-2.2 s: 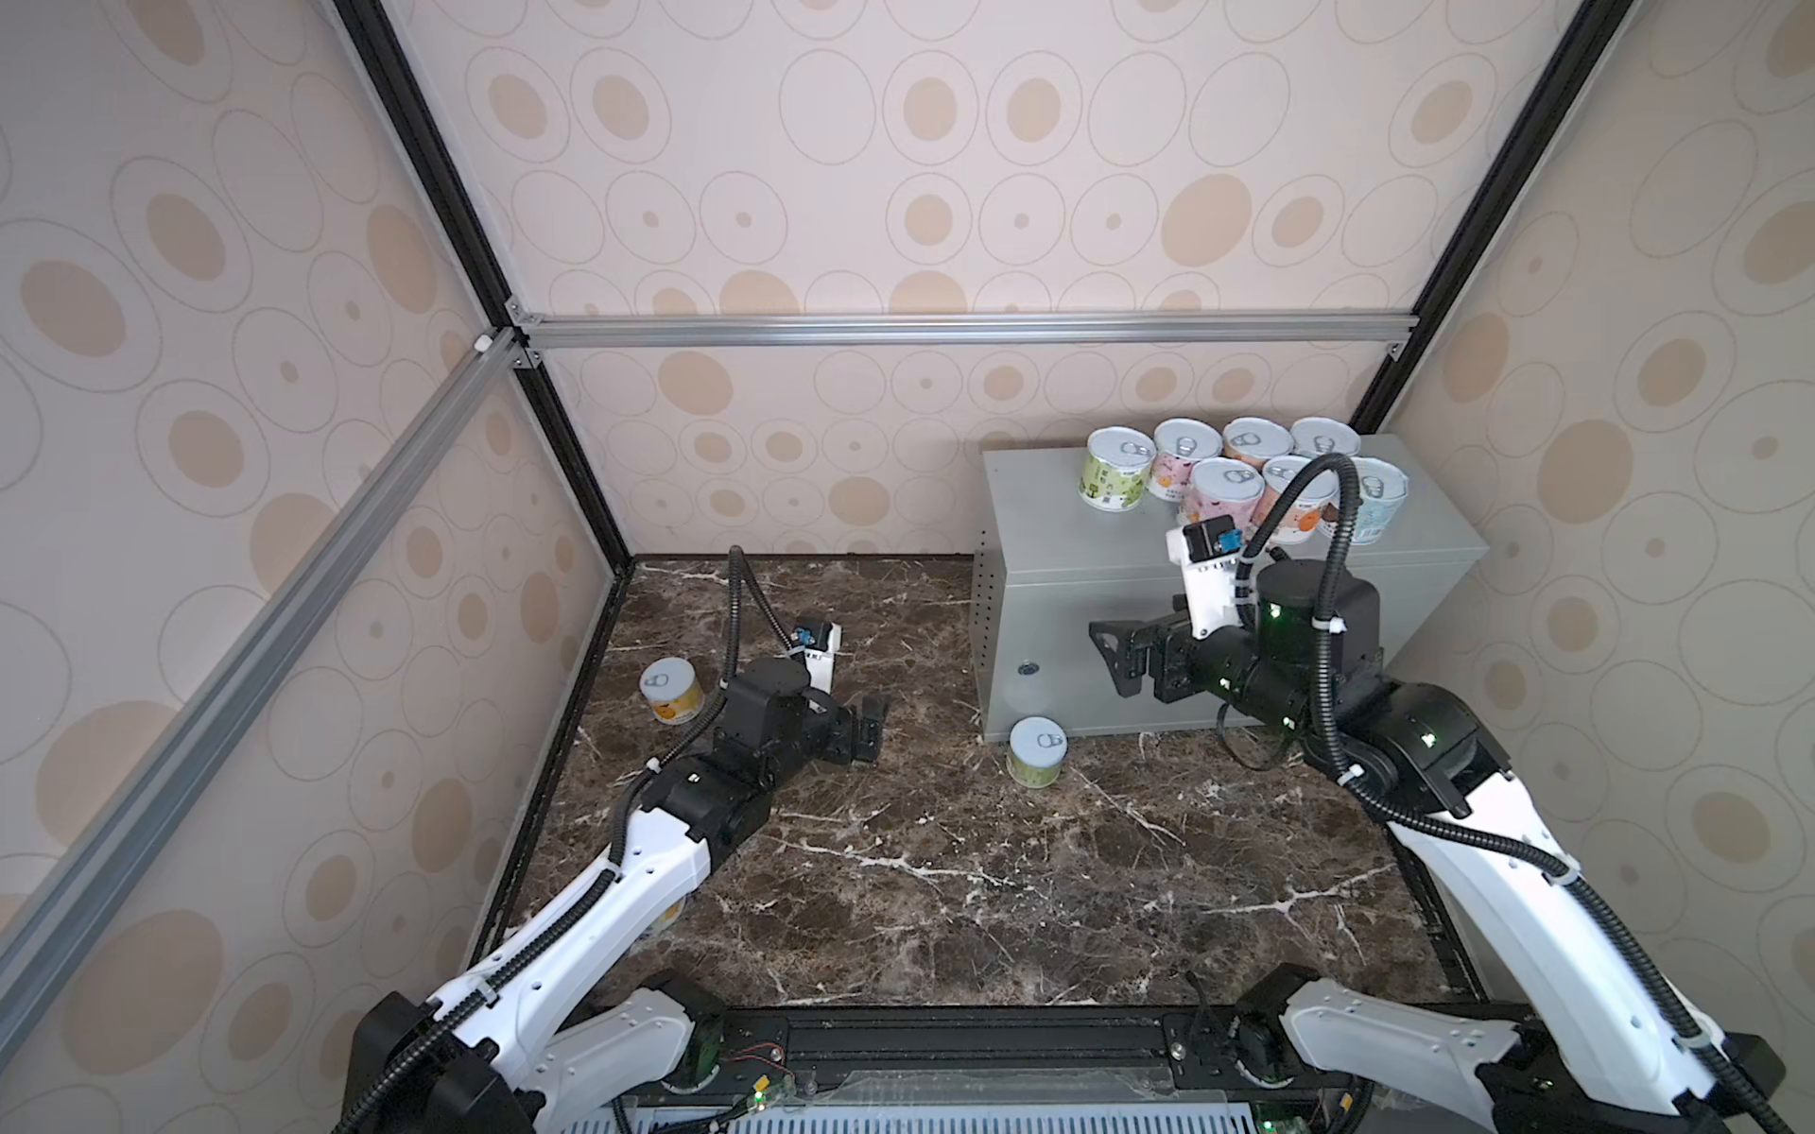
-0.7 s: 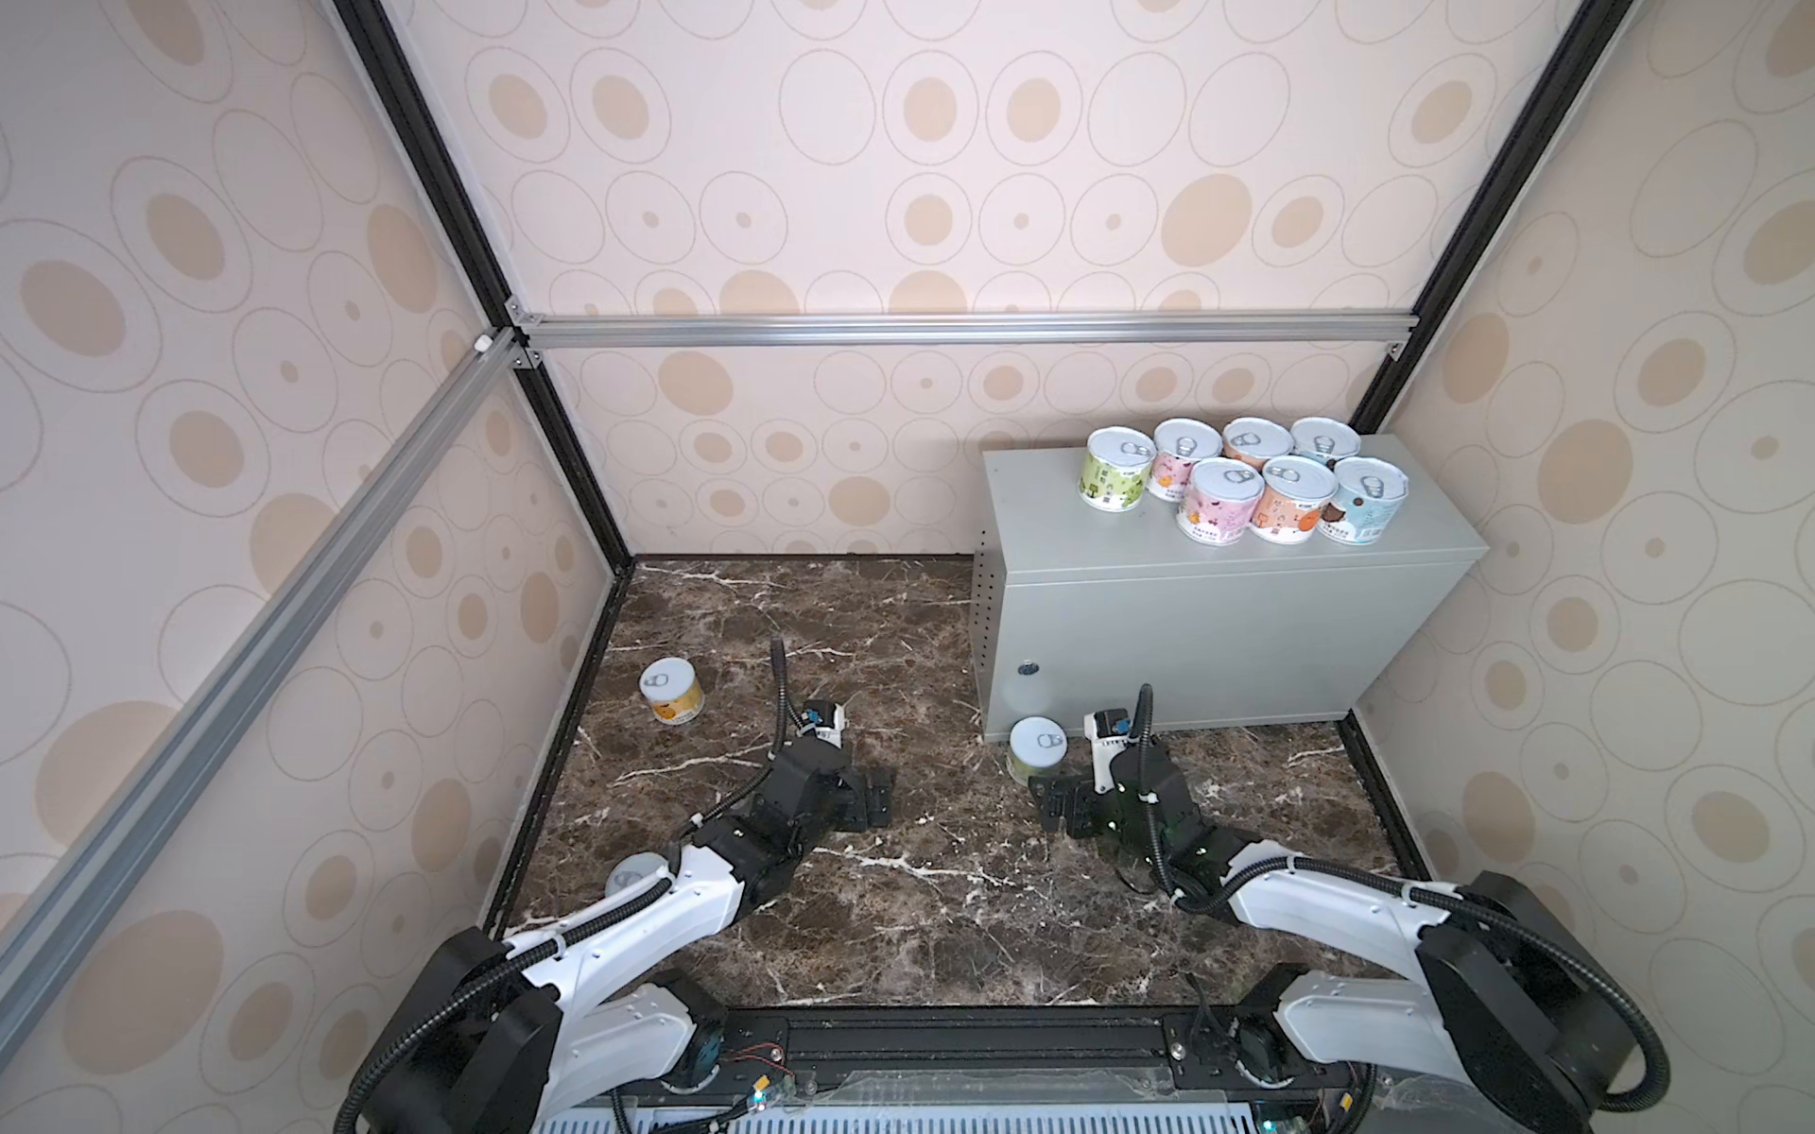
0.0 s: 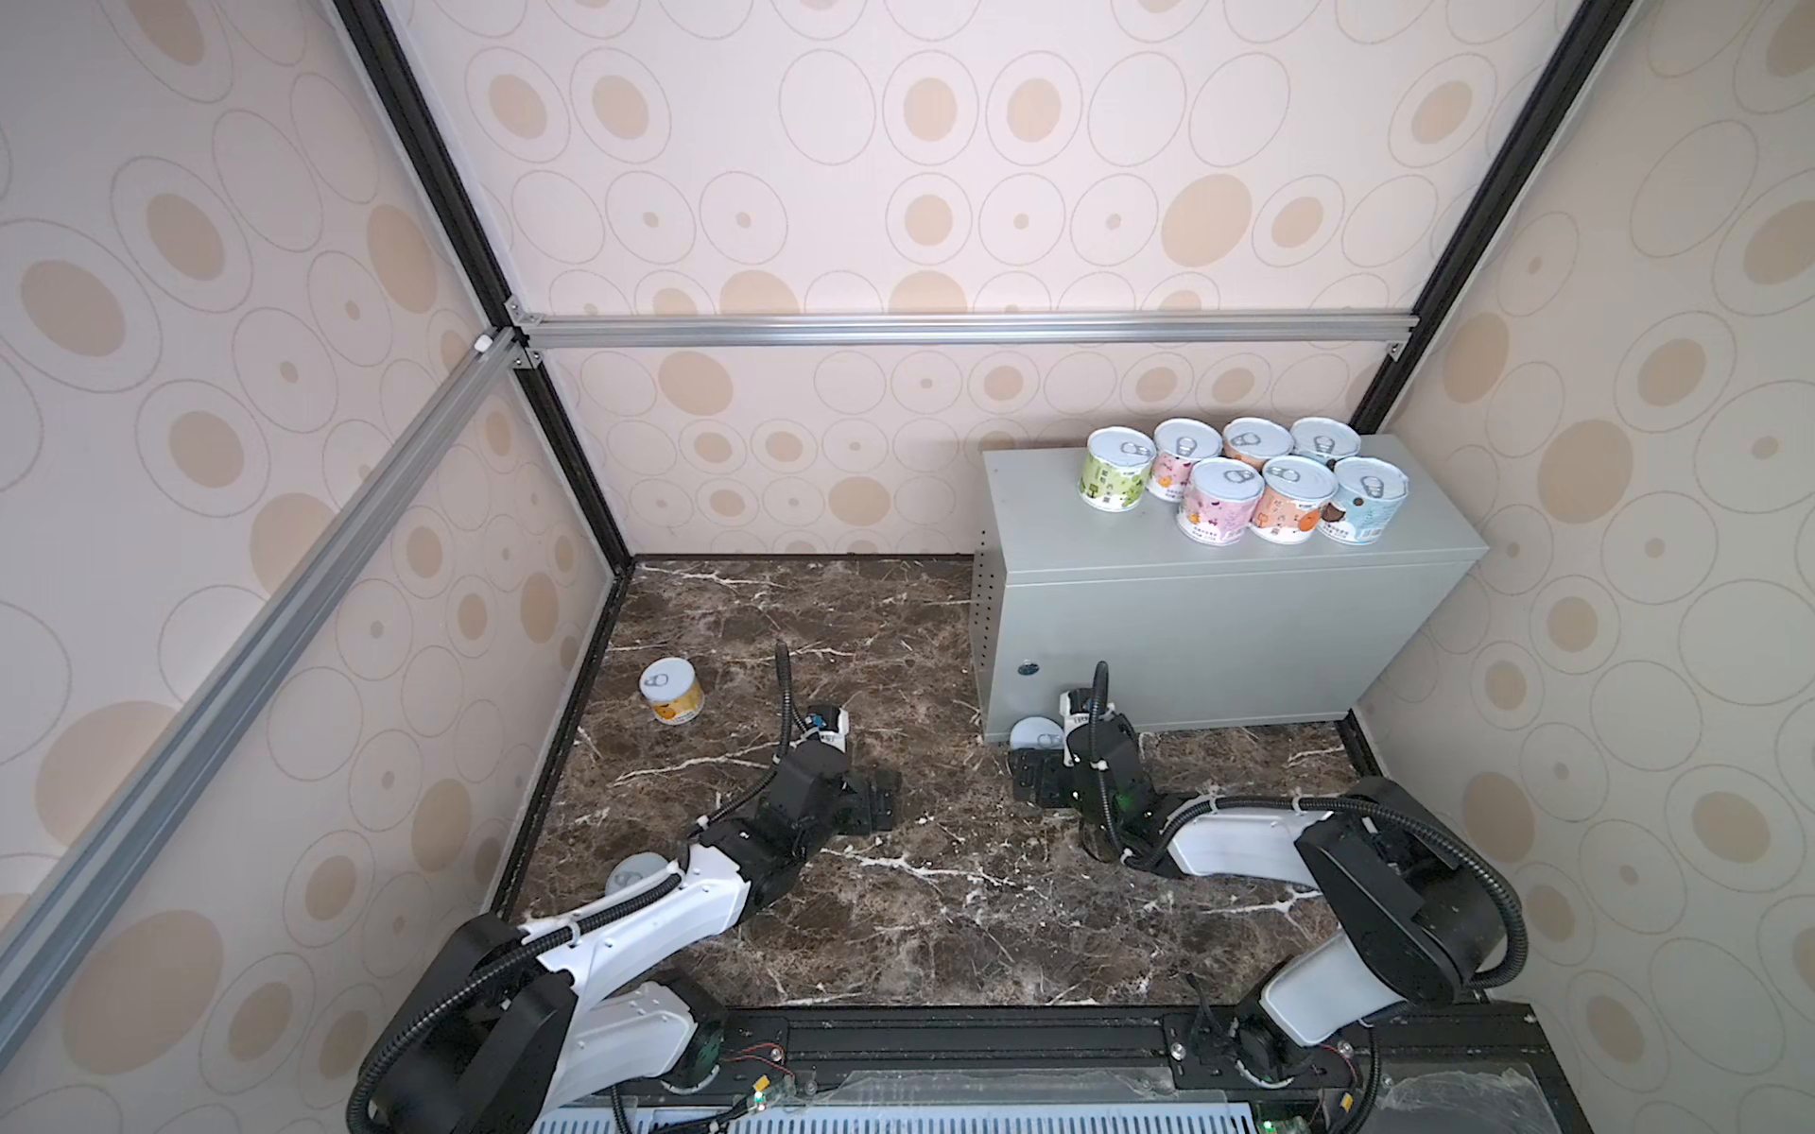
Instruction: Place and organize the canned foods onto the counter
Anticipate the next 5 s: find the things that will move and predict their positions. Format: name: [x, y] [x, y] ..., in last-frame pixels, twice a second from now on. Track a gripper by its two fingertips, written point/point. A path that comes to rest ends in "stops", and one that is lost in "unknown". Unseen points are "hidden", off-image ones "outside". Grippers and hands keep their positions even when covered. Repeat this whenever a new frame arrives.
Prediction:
green-labelled can: [1038, 751] [1038, 751] [1038, 751] [1038, 751] [1035, 763] [1035, 747] [1046, 705] [1068, 636] [1084, 590] [1108, 555] [1132, 520]
robot's left gripper: [831, 778]/[899, 779] [836, 782]/[903, 784] [836, 784]/[903, 786] [837, 781]/[904, 783] [829, 773]/[898, 774] [824, 768]/[893, 770] [825, 729]/[898, 735] [820, 684]/[898, 695] [794, 619]/[878, 632] stops
robot's right gripper: [1009, 756]/[1071, 755] [1001, 752]/[1061, 749] [1002, 744]/[1057, 741] [1007, 746]/[1058, 741] [1002, 761]/[1053, 751] [992, 762]/[1043, 739] [1018, 716]/[1074, 689] [1020, 650]/[1082, 623] [1058, 577]/[1124, 557] [1077, 522]/[1144, 510] [1096, 505]/[1162, 498]

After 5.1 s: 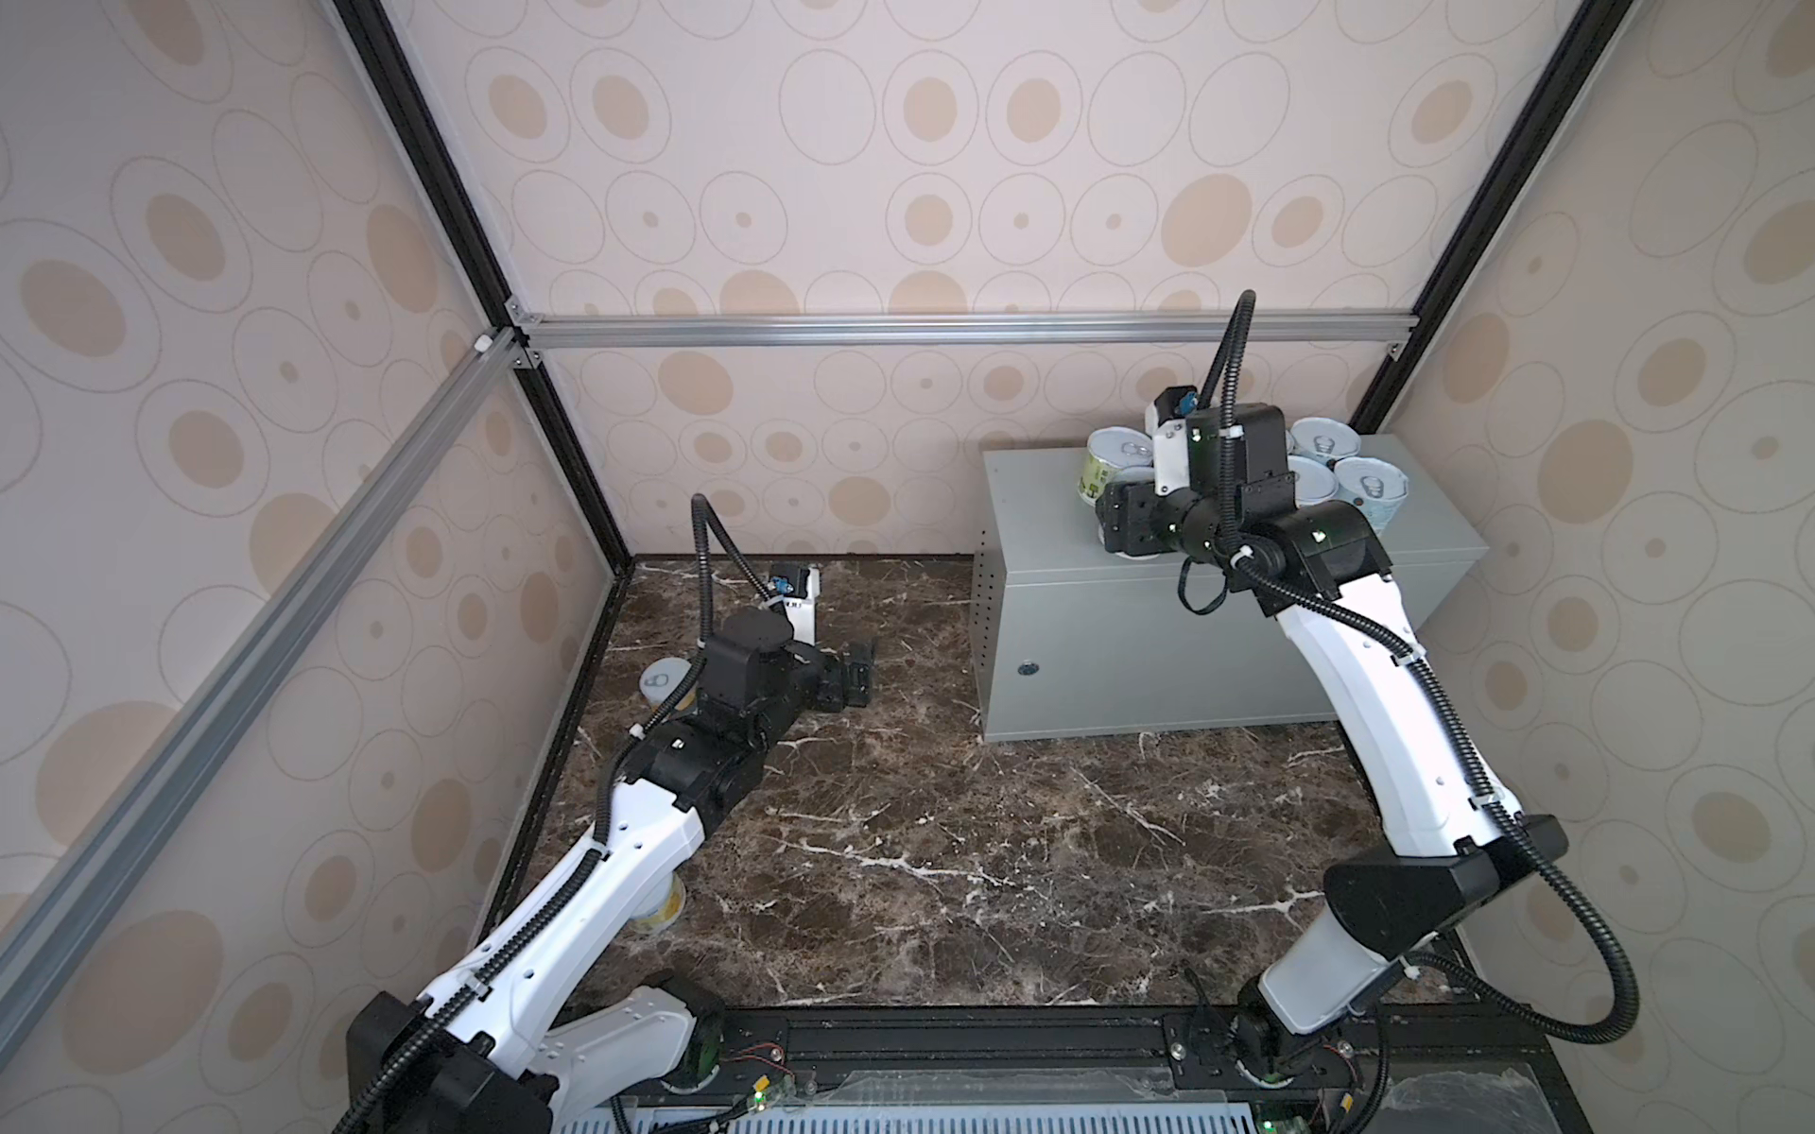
robot's left gripper: [794, 631]/[873, 641] [795, 635]/[873, 644] [796, 633]/[873, 642] [796, 633]/[873, 642] [790, 635]/[868, 640] [758, 663]/[838, 664] [729, 713]/[809, 698] [680, 754]/[757, 722] [643, 772]/[714, 730] [650, 741]/[718, 702] [655, 712]/[721, 679]
robot's right gripper: [1101, 505]/[1167, 498] [1101, 501]/[1165, 496] [1100, 500]/[1163, 496] [1101, 482]/[1176, 477] [1133, 463]/[1218, 457] [1110, 545]/[1185, 532] [957, 686]/[1015, 642] [901, 774]/[952, 727] [883, 807]/[929, 765] stops

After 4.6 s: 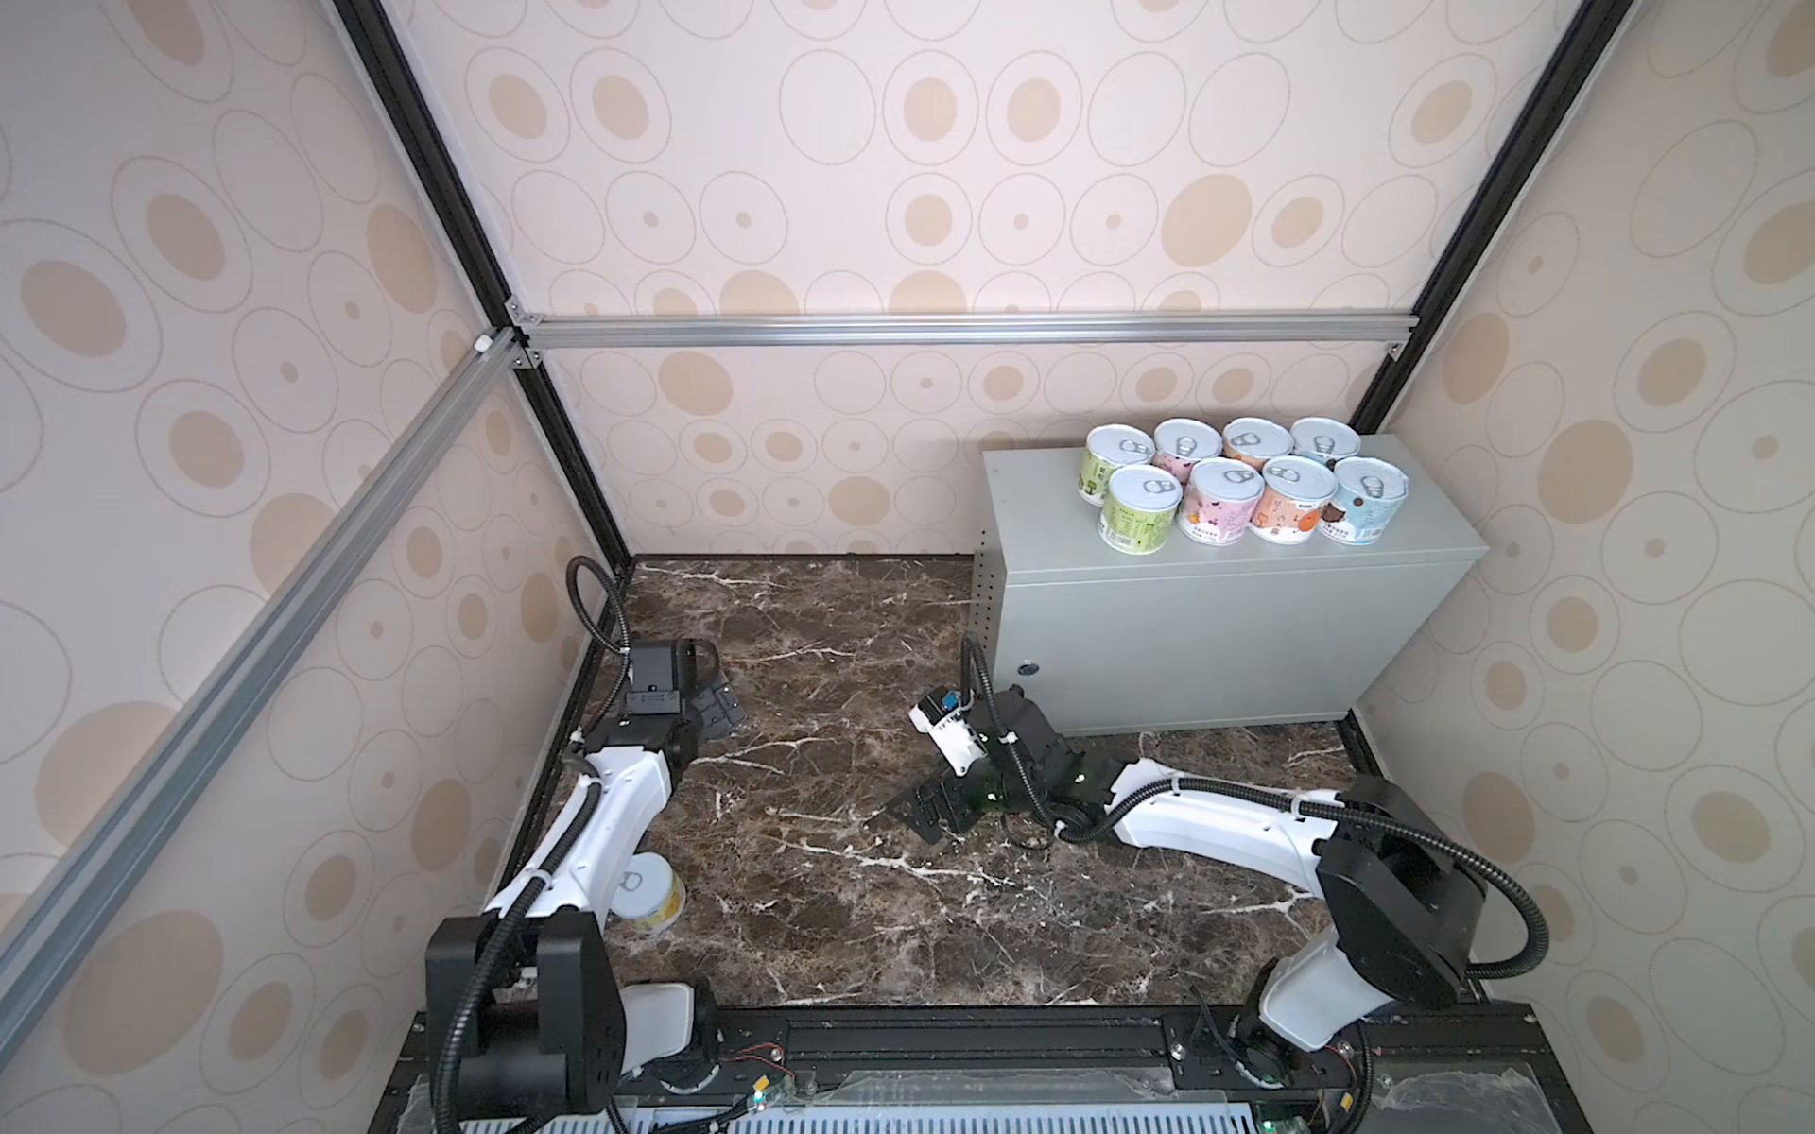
orange-labelled can: hidden hidden [672, 689] [672, 689] [672, 689] [672, 689] [672, 689] [671, 690] [665, 677] [657, 651] [664, 605]
robot's left gripper: [651, 735]/[719, 697] [654, 711]/[720, 679] [644, 696]/[707, 665] [639, 699]/[701, 669] [639, 693]/[700, 664] [638, 694]/[695, 667] [638, 694]/[687, 671] [638, 696]/[685, 674] [626, 670]/[675, 648] [617, 642]/[670, 619] [626, 594]/[682, 572]

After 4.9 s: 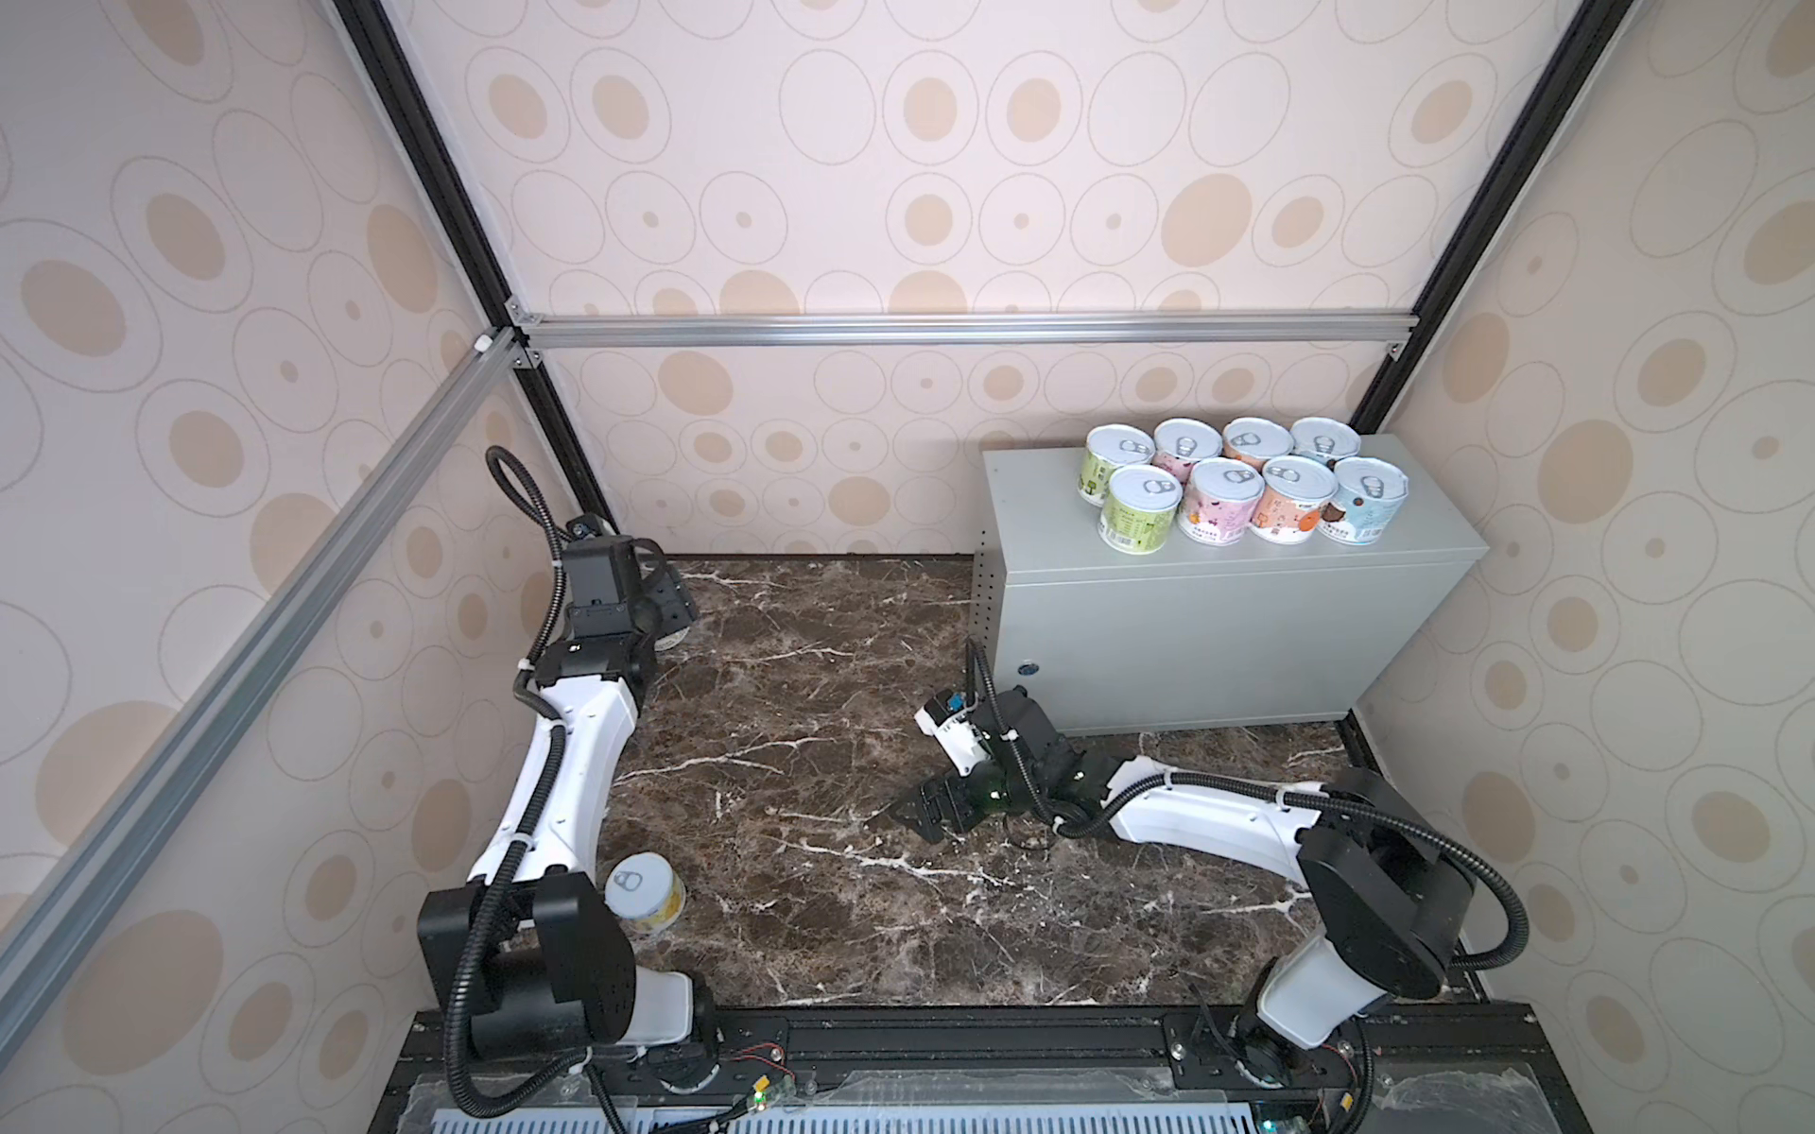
orange-labelled can: [655, 615] [723, 541] [820, 525] [917, 508] [993, 515] [1030, 524] [1041, 521] stops
robot's left gripper: [620, 605]/[676, 582] [702, 526]/[763, 513] [798, 464]/[862, 465] [903, 456]/[965, 469] [986, 484]/[1047, 505] [1011, 487]/[1072, 511] [1025, 481]/[1096, 510] [1021, 461]/[1102, 494] [985, 470]/[1051, 499] [984, 537]/[1032, 560] [999, 534]/[1045, 552]
robot's right gripper: [890, 813]/[938, 780] [897, 797]/[943, 758] [920, 795]/[969, 753] [953, 806]/[1005, 762] [977, 818]/[1033, 776] [977, 823]/[1033, 781] [977, 823]/[1034, 782] [977, 823]/[1034, 782] [987, 815]/[1045, 775] [1039, 779]/[1107, 756] [1060, 768]/[1131, 751]

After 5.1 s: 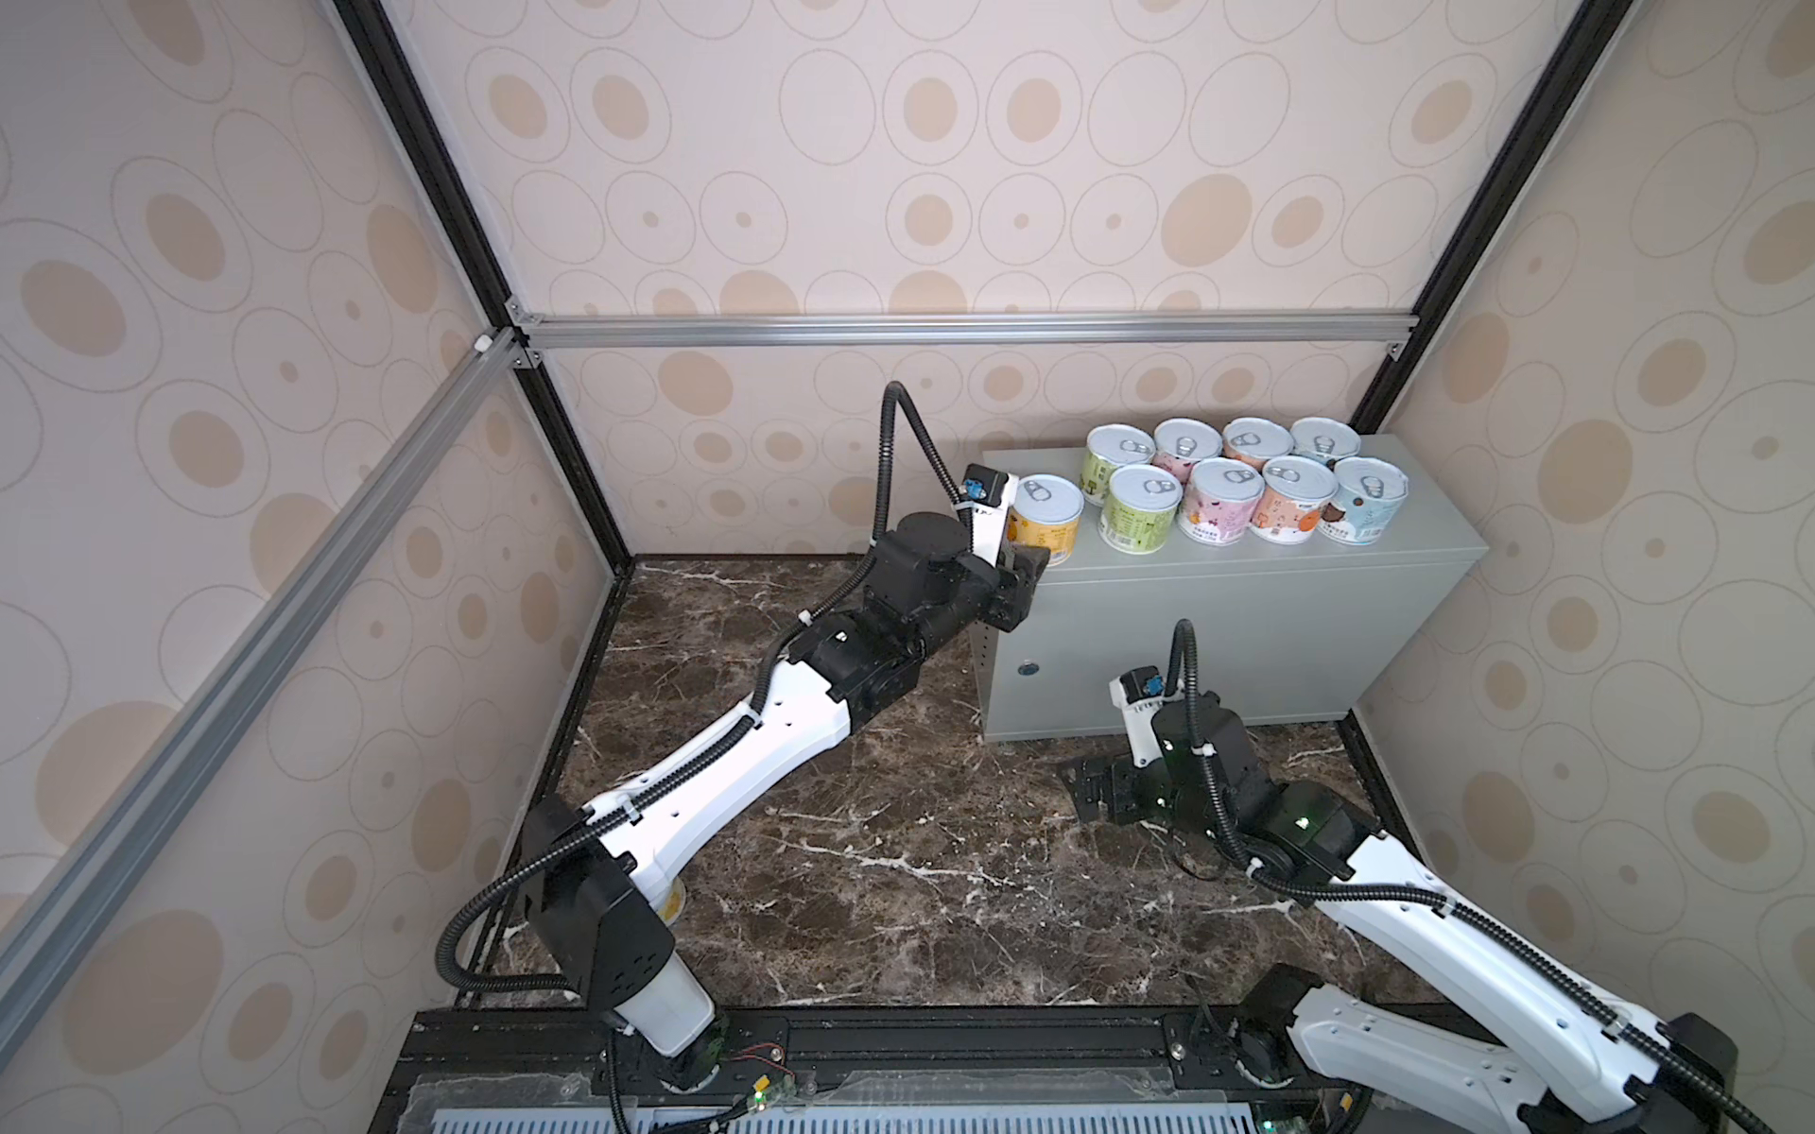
orange-labelled can: [1047, 516] [1061, 505] [1066, 488] [1063, 484] [1061, 481] stops
robot's left gripper: [1003, 538]/[1048, 556] [1023, 525]/[1066, 540] [1016, 506]/[1059, 517] [996, 503]/[1064, 518] [1011, 491]/[1078, 509] [1012, 486]/[1075, 502] [1002, 484]/[1070, 499] [993, 476]/[1072, 495] [912, 516]/[998, 535] [791, 606]/[879, 604] [688, 723]/[765, 683]
robot's right gripper: [1061, 767]/[1132, 750] [1068, 770]/[1139, 755] [1069, 764]/[1140, 751] [1067, 765]/[1137, 752] [1066, 766]/[1136, 752] [1066, 766]/[1136, 752] [1066, 766]/[1136, 752] [1062, 771]/[1127, 749] [999, 822]/[1056, 780] [949, 816]/[1007, 773] [920, 816]/[976, 775]

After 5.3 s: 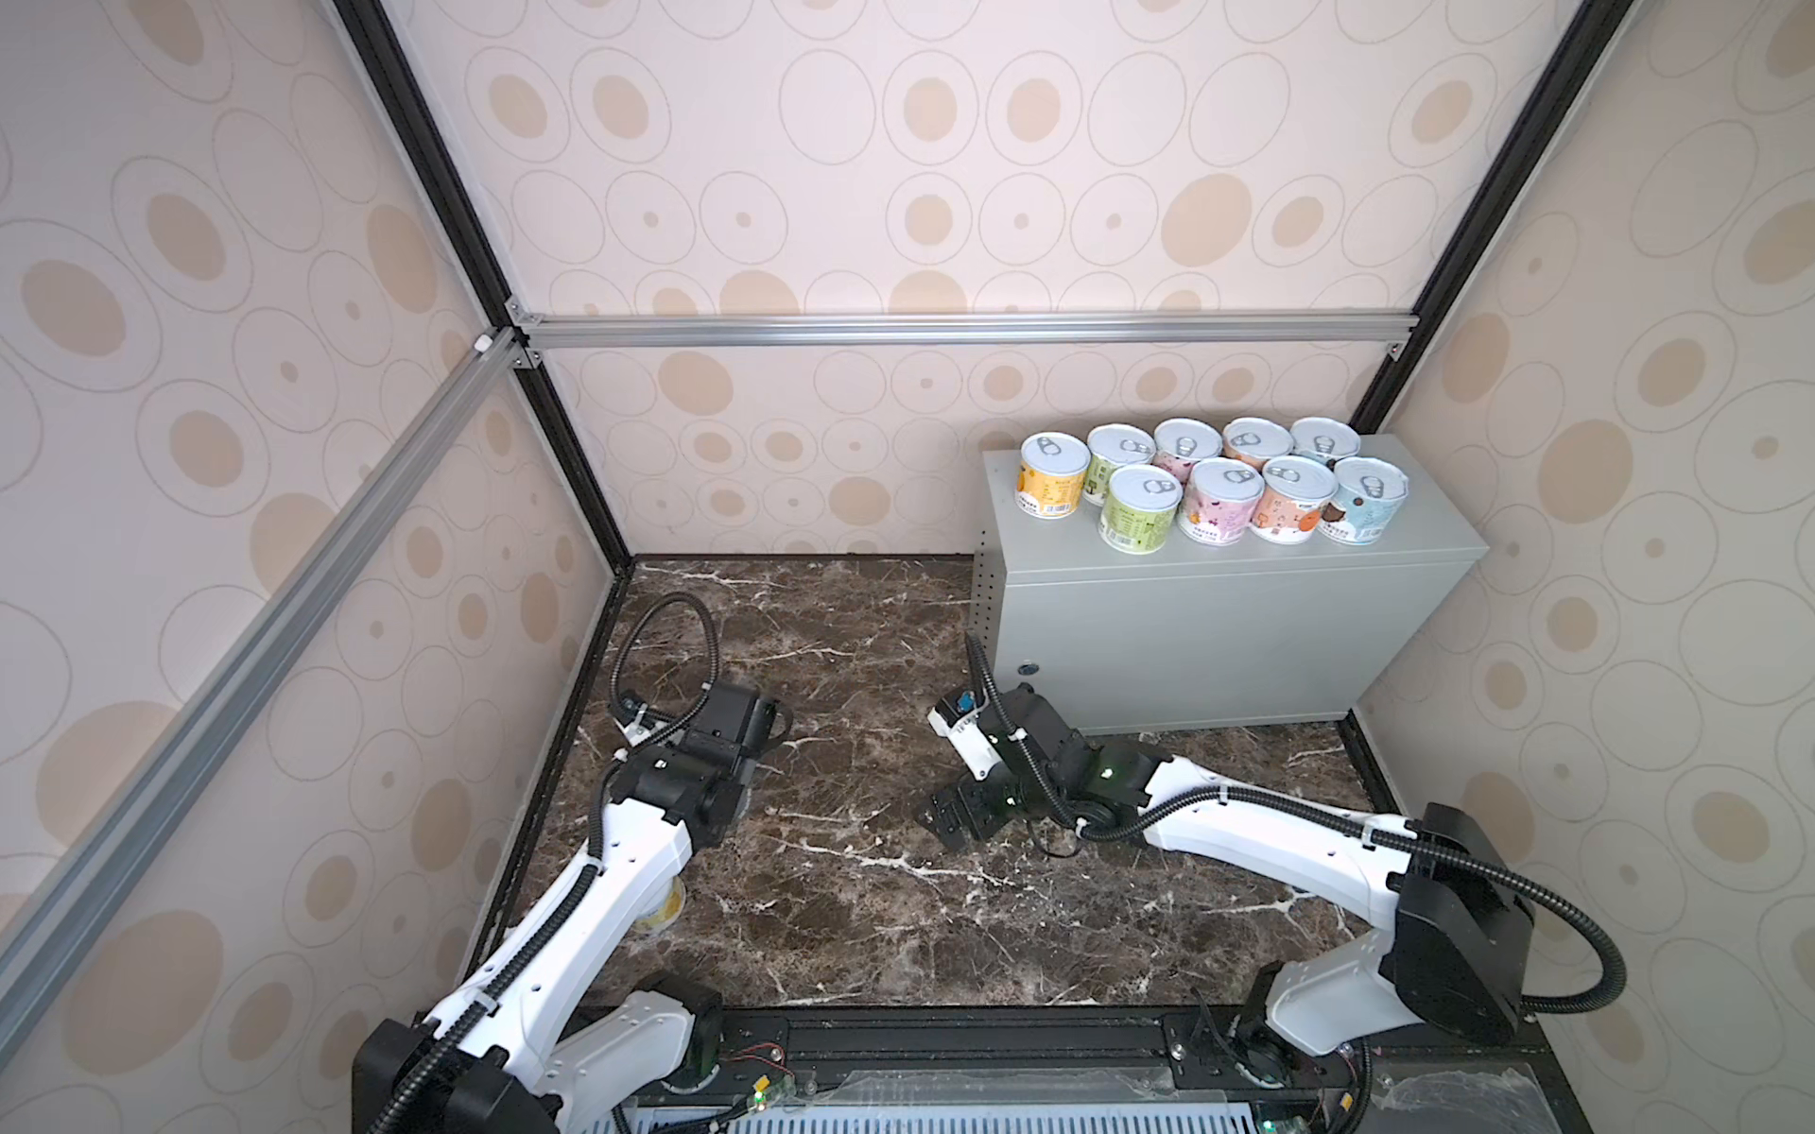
yellow-labelled can: [647, 893] [647, 893] [647, 893] [648, 893] [649, 893] [657, 875] [713, 827] [785, 799] [848, 800] [871, 797] [873, 797]
robot's left gripper: [644, 800]/[709, 742] [615, 876]/[665, 802] [608, 921]/[651, 844] [618, 924]/[659, 849] [623, 926]/[661, 858] [631, 901]/[665, 848] [677, 828]/[723, 790] [754, 801]/[804, 778] [817, 804]/[870, 792] [842, 796]/[901, 790] [844, 782]/[912, 780]
robot's right gripper: [914, 816]/[969, 774] [912, 819]/[967, 778] [903, 815]/[958, 775] [900, 814]/[955, 774] [897, 817]/[951, 777] [894, 816]/[949, 775] [899, 816]/[953, 776] [949, 807]/[1007, 772] [996, 782]/[1058, 753] [1009, 771]/[1070, 749] [1017, 767]/[1079, 743]

